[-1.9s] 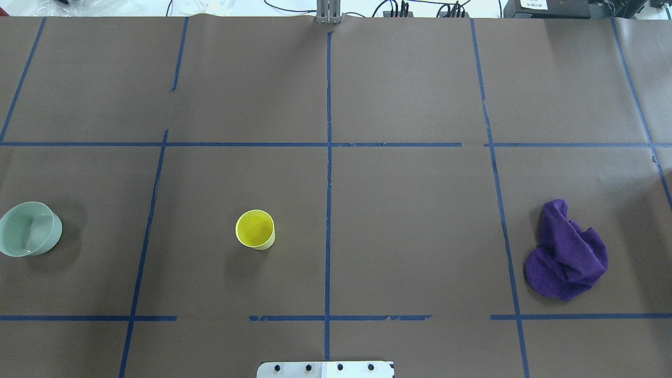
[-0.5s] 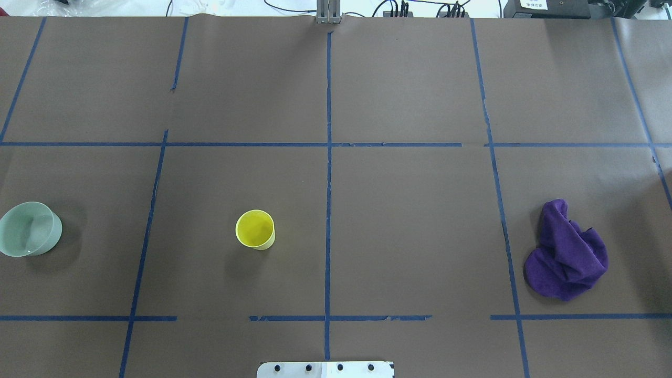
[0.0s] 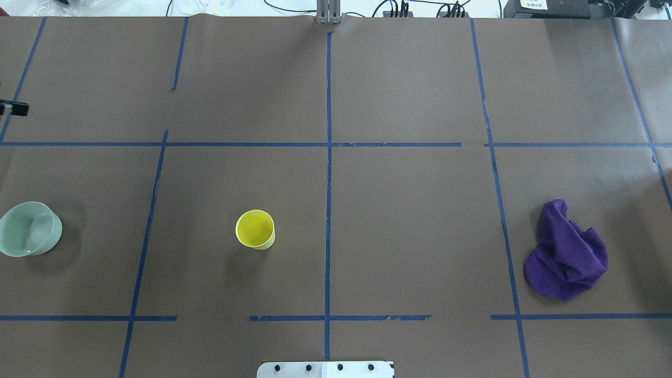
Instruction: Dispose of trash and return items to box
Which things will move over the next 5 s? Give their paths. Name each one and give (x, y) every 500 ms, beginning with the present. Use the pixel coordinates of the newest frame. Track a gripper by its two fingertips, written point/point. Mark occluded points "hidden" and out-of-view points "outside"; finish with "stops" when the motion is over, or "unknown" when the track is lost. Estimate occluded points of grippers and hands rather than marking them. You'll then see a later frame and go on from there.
yellow cup: (255, 230) (255, 230) (255, 230) (255, 230) (250, 224) (214, 190) (146, 154) (19, 133) hidden hidden hidden
left gripper: (28, 107)/(26, 113) (137, 129)/(135, 136) (226, 171)/(225, 178) (254, 209)/(249, 217) (247, 217)/(240, 226) (205, 183)/(199, 190) (132, 146)/(126, 154) outside outside outside outside

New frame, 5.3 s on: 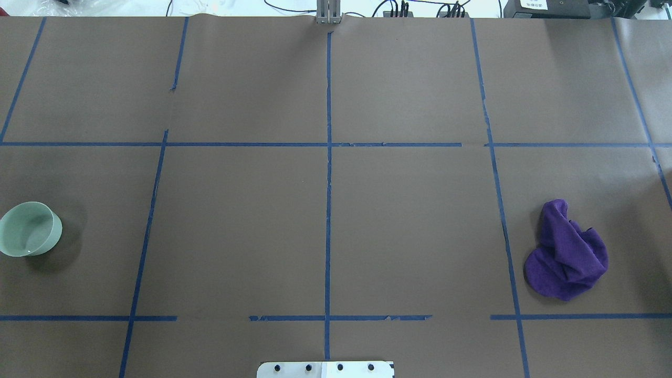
purple cloth: (566, 254) (566, 254) (566, 254) (566, 254) (569, 252) (588, 239) (606, 226) (616, 218) hidden hidden hidden
right gripper: outside outside outside outside (551, 221)/(558, 233) (586, 214)/(592, 225) (621, 207)/(626, 217) (639, 204)/(645, 213) outside outside outside

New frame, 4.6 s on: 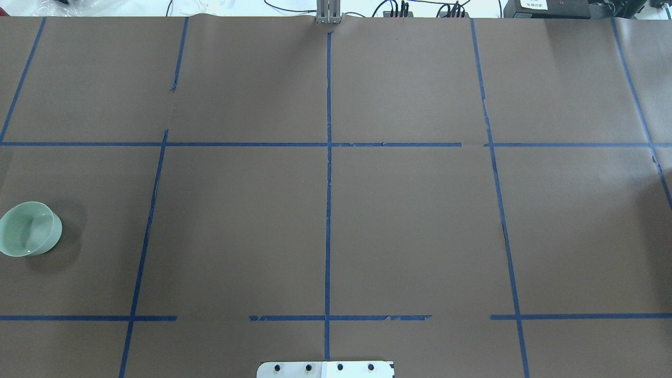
pale green bowl: (29, 229) (29, 229) (29, 229) (29, 229) (33, 235) (9, 222) hidden hidden hidden hidden hidden

